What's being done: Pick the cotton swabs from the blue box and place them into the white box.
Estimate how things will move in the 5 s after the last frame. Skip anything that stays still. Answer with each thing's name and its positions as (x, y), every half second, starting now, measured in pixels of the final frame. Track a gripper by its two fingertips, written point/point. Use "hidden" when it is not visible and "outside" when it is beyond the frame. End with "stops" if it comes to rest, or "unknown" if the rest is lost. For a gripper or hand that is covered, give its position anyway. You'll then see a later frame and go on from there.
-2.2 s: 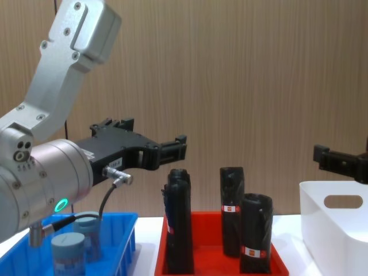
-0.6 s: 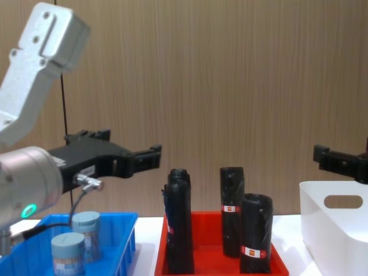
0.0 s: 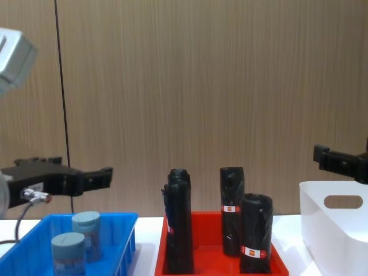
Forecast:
cotton swab jar with blue lid: (68, 259) (68, 259) (68, 259) (69, 259) (69, 259) (69, 259) (68, 258) (67, 256) (79, 227) (92, 199) (116, 182)
left gripper: (59, 162)/(109, 174) (32, 189)/(81, 197) (36, 212)/(81, 219) (40, 229)/(82, 234) (45, 235)/(85, 241) (51, 241)/(89, 248) (54, 242)/(87, 248) (59, 241)/(83, 247) (72, 211)/(95, 218) (85, 181)/(106, 189) (107, 163)/(128, 172)

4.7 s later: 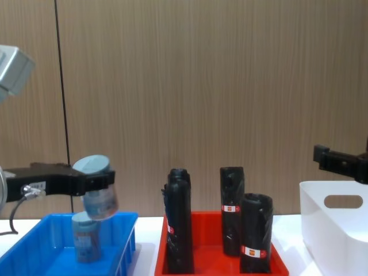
cotton swab jar with blue lid: (97, 187) (128, 178) (159, 175) (174, 178) (179, 184) (182, 188) stops
left gripper: (90, 169)/(111, 177) (119, 159)/(140, 169) (148, 153)/(170, 164) (163, 154)/(184, 166) (168, 158)/(188, 172) (170, 161)/(190, 175) stops
right gripper: (317, 153)/(367, 144) (317, 153)/(367, 144) (317, 153)/(367, 144) (316, 154)/(367, 145) (315, 156)/(367, 145) (306, 165)/(356, 149) (286, 183)/(329, 158) (263, 202)/(297, 169) (237, 221)/(262, 181) (212, 221)/(232, 181) (194, 221)/(217, 182)

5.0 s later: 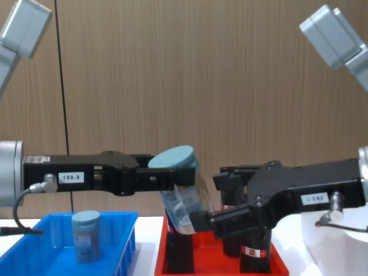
cotton swab jar with blue lid: (182, 190) (182, 190) (182, 190) (183, 190) (184, 191) (186, 193) (246, 176) (305, 159) (351, 154) (366, 178) hidden
right gripper: (194, 221)/(217, 182) (182, 223)/(209, 184) (174, 223)/(201, 185) (173, 221)/(197, 188) (176, 220)/(198, 191) (180, 220)/(199, 194) (239, 201)/(259, 178) (297, 182)/(318, 162) (342, 175)/(359, 159) (361, 192)/(367, 174) (364, 208)/(367, 187)

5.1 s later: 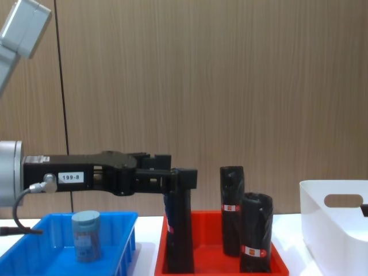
left gripper: (167, 162)/(193, 179) (167, 163)/(197, 181) (165, 161)/(202, 180) (159, 154)/(201, 174) (149, 143)/(196, 162) (142, 136)/(191, 155) (136, 130)/(187, 148) (131, 124)/(183, 143) stops
right gripper: (364, 210)/(367, 189) (350, 207)/(367, 186) (331, 196)/(367, 177) (319, 178)/(363, 163) (317, 156)/(367, 146) (317, 155)/(367, 146) (316, 155)/(367, 145) (312, 157)/(363, 148) (289, 172)/(335, 163) (268, 187)/(309, 178) (251, 201)/(291, 192)

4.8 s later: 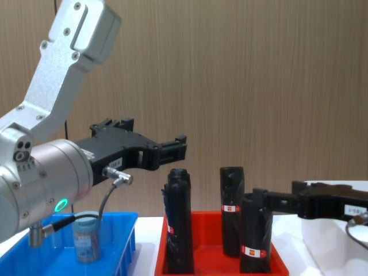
black garbage bag roll: (256, 233) (256, 233) (256, 233) (254, 233) (262, 208) (275, 165) (297, 144) (333, 157) (367, 169) (367, 207) (367, 219)
right gripper: (256, 197)/(295, 188) (245, 207)/(285, 198) (238, 213)/(270, 203) (237, 215)/(260, 205) (247, 185)/(267, 176) (264, 133)/(285, 127) (289, 108)/(308, 102) (326, 122)/(338, 117) (362, 137)/(367, 132) (362, 171)/(367, 163) (352, 177)/(367, 168)

